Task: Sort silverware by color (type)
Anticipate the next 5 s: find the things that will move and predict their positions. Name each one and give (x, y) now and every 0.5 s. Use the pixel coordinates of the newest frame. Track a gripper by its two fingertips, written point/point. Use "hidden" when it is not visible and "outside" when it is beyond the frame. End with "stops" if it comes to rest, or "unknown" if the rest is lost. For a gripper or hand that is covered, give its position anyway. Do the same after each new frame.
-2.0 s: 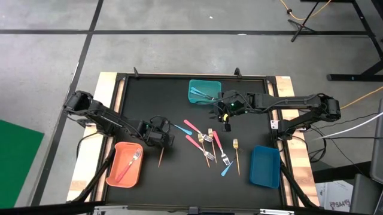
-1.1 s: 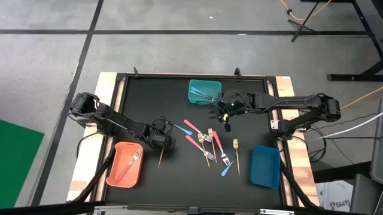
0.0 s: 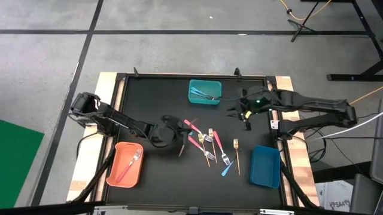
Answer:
gold fork: (184, 142) (197, 118) (197, 117) (197, 117) (197, 117) (197, 117) (197, 117) (198, 117) (204, 116) (222, 125) (244, 146)
left gripper: (183, 137)/(185, 136) (197, 119)/(198, 117) (199, 117)/(199, 114) (199, 116)/(199, 114) (199, 116)/(199, 114) (199, 116)/(199, 114) (199, 116)/(199, 114) (199, 117)/(199, 114) (199, 119)/(199, 113) stops
right gripper: (227, 110)/(227, 116) (217, 111)/(218, 117) (204, 115)/(204, 121) (198, 115)/(199, 121) (195, 116)/(196, 122) (195, 116)/(196, 122) (195, 119)/(196, 121) (195, 119)/(196, 121) (202, 116)/(202, 118) (219, 121)/(220, 123) (242, 140)/(242, 142)

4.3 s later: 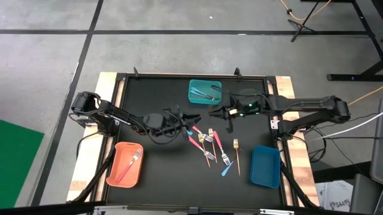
gold fork: (211, 116) (233, 135) (255, 160) (268, 173) (270, 174) (273, 176) (274, 175) (272, 172) (269, 170) stops
right gripper: (209, 113)/(209, 115) (231, 130)/(232, 132) (253, 154)/(254, 156) (265, 164)/(266, 166) (266, 166)/(268, 167) (268, 166)/(270, 168) (268, 165)/(270, 167) (266, 163)/(268, 165) (264, 162)/(266, 163) stops

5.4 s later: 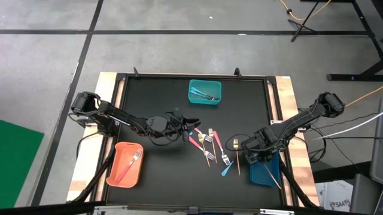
left gripper: (201, 122)/(200, 118) (201, 122)/(200, 118) (202, 124)/(201, 120) (204, 126)/(203, 122) (204, 127)/(204, 122) (205, 127)/(204, 122) (204, 127)/(204, 123) (201, 129)/(201, 124) (199, 130)/(199, 125) (193, 134)/(195, 128) (188, 138)/(190, 131)
right gripper: (261, 161)/(267, 161) (260, 159)/(267, 159) (252, 152)/(259, 155) (244, 145)/(250, 151) (238, 142)/(243, 149) (232, 143)/(237, 150) (225, 147)/(231, 153) (223, 149)/(229, 156) (220, 152)/(227, 158) stops

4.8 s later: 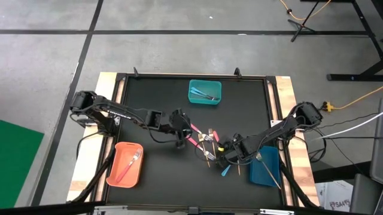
pink-handled fork: (221, 148) (221, 148) (220, 147) (219, 146) (209, 148) (191, 152) (190, 145) (185, 144) (180, 142) stops
left gripper: (190, 137)/(192, 130) (185, 139)/(188, 132) (181, 141)/(183, 134) (174, 140)/(176, 132) (169, 134)/(171, 127) (166, 128)/(167, 121) (169, 137)/(172, 129) (178, 144)/(182, 136) (178, 146)/(183, 137) (177, 145)/(182, 137) (176, 144)/(179, 138)
right gripper: (220, 152)/(227, 156) (221, 151)/(226, 154) (222, 150)/(225, 152) (222, 148)/(224, 150) (212, 147)/(213, 149) (194, 147)/(196, 149) (192, 140)/(194, 142) (188, 139)/(190, 141) (185, 137)/(186, 139) stops

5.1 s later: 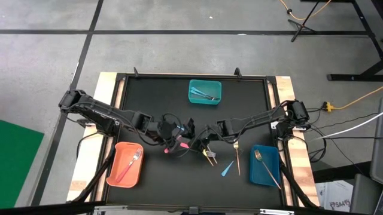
pink-handled fork: (179, 140) (178, 140) (178, 140) (177, 139) (156, 144) (133, 153) (121, 164) (122, 167) stops
left gripper: (176, 143)/(179, 139) (176, 142)/(178, 140) (176, 142)/(178, 140) (175, 141)/(177, 139) (154, 146)/(155, 144) (130, 155)/(132, 153) (119, 166)/(121, 164) (120, 169)/(122, 168) (121, 170)/(124, 169) (121, 170)/(128, 166) (130, 164)/(137, 160)
right gripper: (183, 135)/(185, 137) (183, 135)/(185, 137) (182, 133)/(186, 139) (184, 133)/(189, 140) (191, 134)/(195, 141) (195, 136)/(199, 143) stops

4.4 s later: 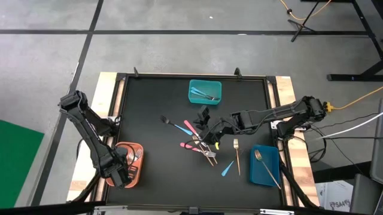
left gripper: (119, 171)/(127, 168) (128, 165)/(135, 161) (137, 159)/(143, 154) (145, 153)/(151, 147) (153, 146)/(158, 139) (161, 139)/(166, 131) (164, 136)/(169, 128) stops
right gripper: (195, 136)/(199, 143) (197, 135)/(201, 143) (199, 135)/(203, 142) (203, 136)/(206, 143) (213, 143)/(218, 150) (224, 151)/(230, 156) (229, 155)/(237, 160) (229, 155)/(237, 160) (231, 156)/(238, 159) (233, 156)/(238, 158) (234, 155)/(237, 157)

